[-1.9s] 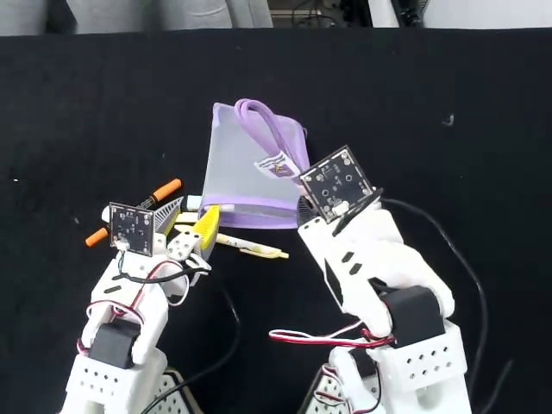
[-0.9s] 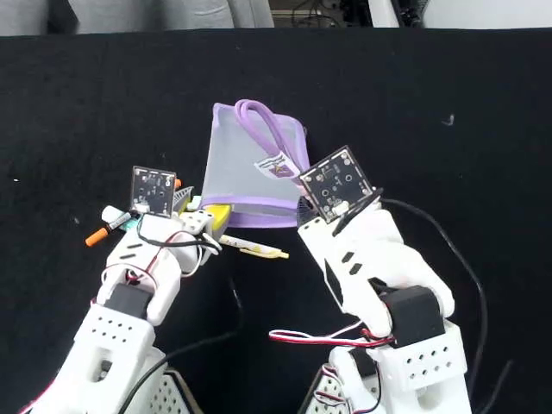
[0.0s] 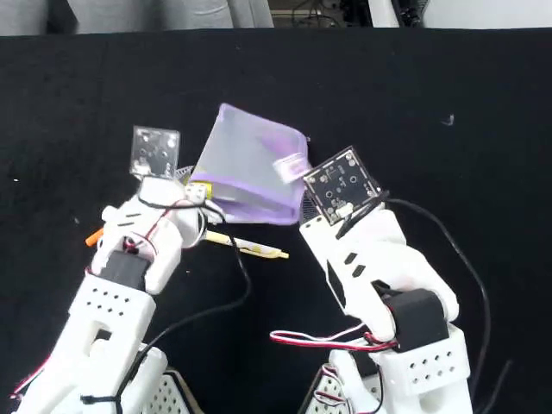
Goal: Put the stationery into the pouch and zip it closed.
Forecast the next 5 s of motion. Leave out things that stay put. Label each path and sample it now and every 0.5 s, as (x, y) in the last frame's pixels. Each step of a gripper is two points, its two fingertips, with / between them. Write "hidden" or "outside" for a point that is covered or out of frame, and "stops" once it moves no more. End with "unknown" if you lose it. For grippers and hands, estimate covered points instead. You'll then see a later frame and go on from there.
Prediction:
purple mesh pouch: (250, 167) (224, 130) (170, 133) (121, 191) (71, 204) (76, 210) (55, 213) (52, 213) (52, 213) (67, 206) (82, 199)
yellow click pen: (231, 241) (231, 241) (231, 241) (231, 241) (231, 241) (231, 241) (231, 241) (231, 241) (231, 241) (231, 227) (230, 212)
left gripper: (198, 168)/(210, 180) (160, 130)/(172, 141) (99, 138)/(112, 148) (62, 187)/(71, 193) (21, 218)/(26, 224) (33, 227)/(38, 232) (14, 233)/(20, 238) (12, 234)/(17, 239) (12, 234)/(17, 239) (25, 226)/(30, 231) (39, 219)/(44, 224)
right gripper: (305, 190)/(312, 185) (301, 192)/(307, 189) (301, 192)/(307, 189) (301, 194)/(307, 190) (272, 214)/(281, 206) (256, 235)/(268, 216) (245, 252)/(258, 228) (245, 254)/(255, 234) (248, 251)/(253, 240) (249, 239)/(255, 228) (251, 227)/(257, 217)

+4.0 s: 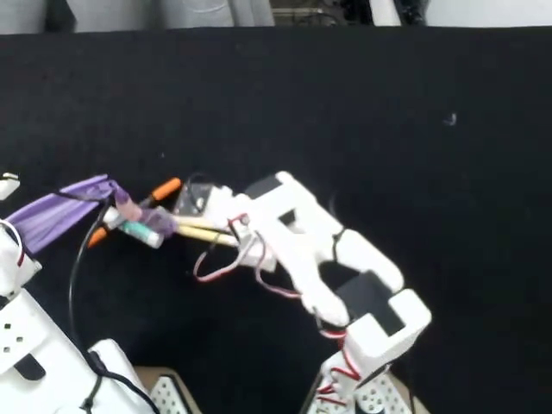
purple mesh pouch: (52, 213) (67, 206) (82, 199) (97, 191) (125, 188) (154, 182) (179, 163) (201, 161) (213, 155) (213, 152) (212, 150)
yellow click pen: (231, 241) (231, 227) (230, 212) (229, 198) (242, 135) (255, 79) (266, 47) (218, 76) (191, 115) (191, 129) (187, 131)
left gripper: (12, 234)/(17, 239) (25, 226)/(30, 231) (39, 219)/(44, 224) (52, 211)/(57, 216) (75, 197)/(80, 203) (99, 184)/(105, 190) (129, 172)/(135, 178) (151, 168)/(156, 174) (165, 168)/(170, 174) stops
right gripper: (248, 251)/(253, 240) (249, 239)/(255, 228) (251, 227)/(257, 217) (253, 215)/(259, 205) (258, 163)/(267, 155) (263, 115)/(275, 110) (262, 85)/(277, 80) (217, 108)/(235, 101) (194, 140)/(210, 131) (193, 152)/(209, 142) (189, 150)/(205, 138)

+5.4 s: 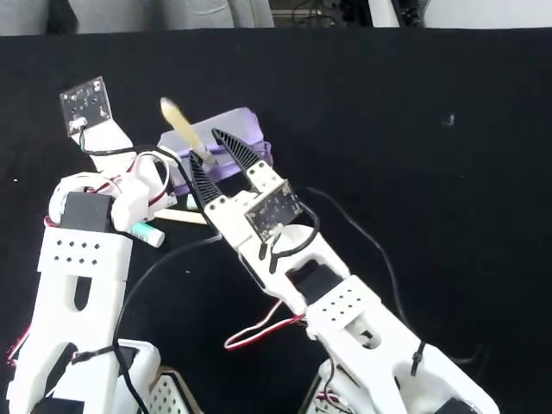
purple mesh pouch: (212, 150) (204, 151) (203, 150) (137, 134) (73, 136) (45, 137) (28, 141) (28, 141) (28, 141) (28, 141) (57, 132)
yellow click pen: (188, 133) (210, 169) hidden hidden hidden hidden hidden hidden hidden hidden hidden
left gripper: (166, 167)/(171, 173) (157, 166)/(162, 172) (155, 166)/(160, 172) (96, 153)/(102, 159) (34, 160)/(40, 166) (12, 162)/(17, 168) (1, 168)/(5, 174) (1, 168)/(5, 174) (1, 168)/(5, 174) (1, 168)/(5, 174) (23, 158)/(28, 164)
right gripper: (191, 151)/(213, 129) (188, 158)/(212, 134) (198, 164)/(223, 139) (213, 171)/(239, 143) (198, 176)/(220, 154) (177, 191)/(198, 170) (169, 219)/(186, 195) (178, 229)/(191, 204) (185, 222)/(191, 210) (185, 199)/(193, 189) (194, 170)/(203, 160)

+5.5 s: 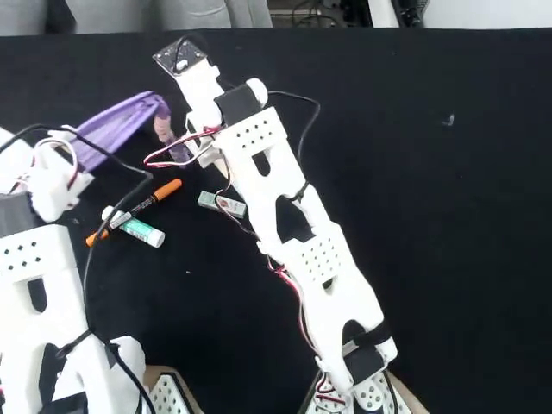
purple mesh pouch: (113, 130) (122, 129) (127, 138) (148, 140) (163, 143) (172, 144) (178, 144) (185, 145) (197, 147) (204, 150) (205, 150)
yellow click pen: hidden (97, 147) (103, 154) (122, 155) (137, 157) (147, 157) (153, 158) hidden hidden hidden hidden
cream and pale blue pen: (224, 169) (242, 152) (253, 135) (266, 126) (281, 125) (289, 128) (282, 133) (236, 156) (223, 168) (225, 162) (218, 158)
left gripper: (71, 152)/(76, 158) (78, 152)/(83, 158) (84, 157)/(89, 163) (103, 157)/(109, 163) (118, 159)/(123, 165) (128, 160)/(133, 166) (135, 160)/(140, 166) (142, 161)/(147, 167) (153, 163)/(158, 169) (160, 166)/(165, 172) (161, 166)/(166, 173)
right gripper: (204, 147)/(214, 139) (219, 127)/(229, 120) (227, 102)/(238, 96) (241, 89)/(255, 82) (254, 83)/(272, 75) (263, 93)/(282, 85) (261, 108)/(281, 100) (217, 137)/(237, 126) (208, 157)/(229, 144) (210, 158)/(228, 143) (204, 154)/(222, 139)

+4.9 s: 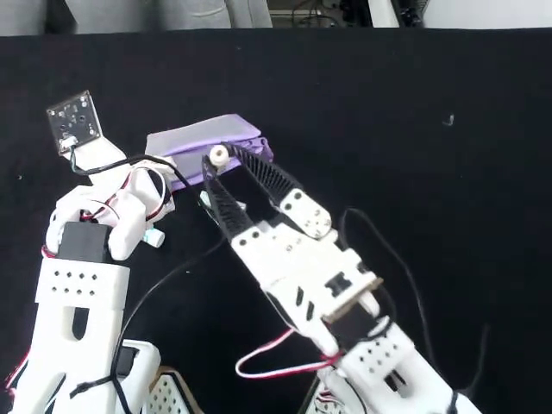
purple mesh pouch: (205, 150) (205, 151) (178, 145) (151, 140) (103, 140) (76, 142) (60, 142) (3, 151) stops
cream and pale blue pen: (219, 160) (215, 147) (169, 149) (123, 152) (86, 156) (64, 161) (41, 169) hidden hidden hidden hidden
left gripper: (161, 166)/(166, 173) (161, 166)/(166, 173) (135, 161)/(140, 167) (109, 156)/(114, 162) (66, 163)/(71, 169) (45, 168)/(50, 174) (29, 170)/(34, 176) outside outside outside outside
right gripper: (205, 157)/(223, 142) (201, 141)/(217, 127) (211, 138)/(241, 117) (221, 135)/(264, 107) (210, 142)/(248, 113) (192, 165)/(222, 142) (175, 195)/(200, 173) (156, 198)/(179, 177) (138, 222)/(150, 191) (133, 221)/(139, 202) (141, 204)/(144, 194)

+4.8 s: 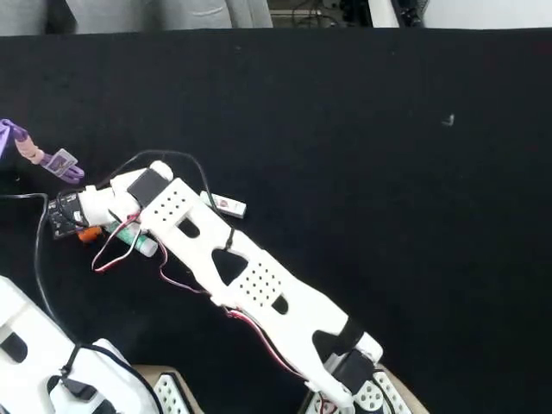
purple mesh pouch: (1, 147) (9, 151) (77, 143) (145, 136) (161, 134) (126, 134) (26, 134) (21, 137) (22, 138) (33, 137) (47, 137)
cream and pale blue pen: hidden hidden hidden (136, 147) (140, 146) (101, 154) (7, 165) (6, 169) (7, 169) (18, 168) (31, 167)
orange and black marker: (129, 216) hidden hidden (249, 178) (249, 178) (249, 178) (249, 178) (249, 178) hidden hidden hidden
left gripper: outside outside outside (110, 150)/(116, 156) (113, 150)/(118, 156) (82, 154)/(87, 160) (1, 166)/(5, 172) (0, 170)/(4, 176) (0, 170)/(4, 176) (8, 168)/(13, 174) (18, 166)/(23, 172)
right gripper: (129, 221)/(132, 210) (160, 179)/(163, 170) (185, 111)/(190, 104) (210, 42)/(216, 37) (217, 24)/(226, 20) (222, 32)/(231, 28) (211, 102)/(235, 86) (214, 156)/(238, 139) (223, 172)/(240, 160) (227, 166)/(240, 156) (230, 157)/(240, 148)

